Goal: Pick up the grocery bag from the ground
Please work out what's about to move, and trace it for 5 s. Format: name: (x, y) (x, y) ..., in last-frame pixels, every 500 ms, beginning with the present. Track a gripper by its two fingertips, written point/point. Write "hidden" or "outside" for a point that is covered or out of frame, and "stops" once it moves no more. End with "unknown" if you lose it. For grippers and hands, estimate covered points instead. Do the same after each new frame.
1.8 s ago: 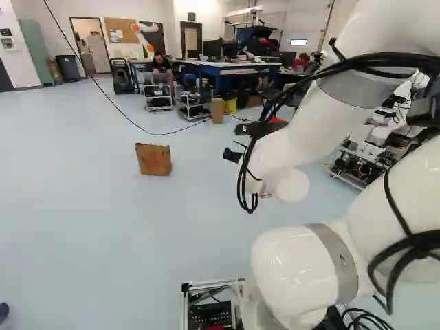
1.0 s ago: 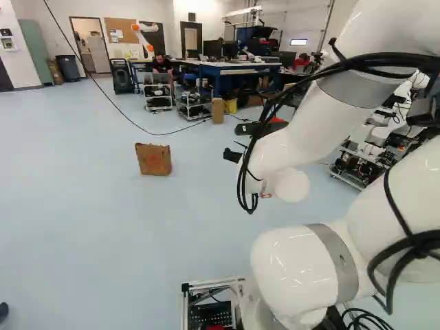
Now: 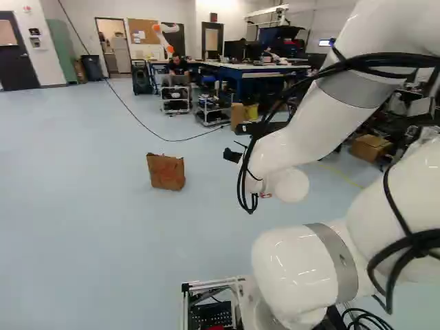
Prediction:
brown paper grocery bag: (166, 172) (199, 175) (212, 190) (224, 205) (231, 224) (237, 239) stops
robot's right gripper: (227, 150)/(257, 149) (227, 150)/(257, 149) (227, 150)/(257, 149) (227, 150)/(257, 149) (227, 150)/(257, 149) (226, 148)/(255, 147) (224, 157)/(252, 156) (227, 172)/(253, 170) (228, 181)/(253, 181) (226, 189)/(250, 188) (226, 199)/(247, 193)

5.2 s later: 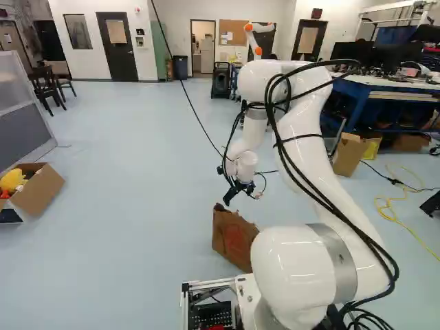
brown paper grocery bag: (237, 239) (237, 239) (237, 239) (237, 239) (237, 239) (238, 238) (239, 233) (242, 228) (244, 222) (246, 217) (248, 212)
robot's right gripper: (227, 205)/(246, 195) (229, 215)/(243, 200) (231, 223)/(242, 207) (232, 230)/(242, 214) (232, 233)/(241, 218) (236, 228)/(237, 226) (237, 223)/(237, 223) (239, 217)/(239, 216) (242, 212)/(243, 211) (245, 206)/(245, 206) (247, 201)/(248, 201)

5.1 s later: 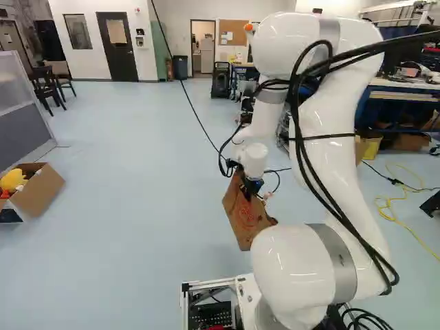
brown paper grocery bag: (248, 211) (250, 203) (251, 193) (253, 186) (253, 185) (255, 183) (257, 180) (259, 175) (256, 167) (249, 160) (243, 153)
robot's right gripper: (248, 200)/(248, 200) (250, 194)/(251, 193) (254, 185)/(254, 185) (256, 177)/(256, 177) (256, 177)/(257, 177) (258, 176)/(259, 176) (260, 173)/(261, 173) (261, 166)/(261, 166) (256, 158)/(257, 158) (249, 153)/(249, 153) (243, 150)/(244, 150)

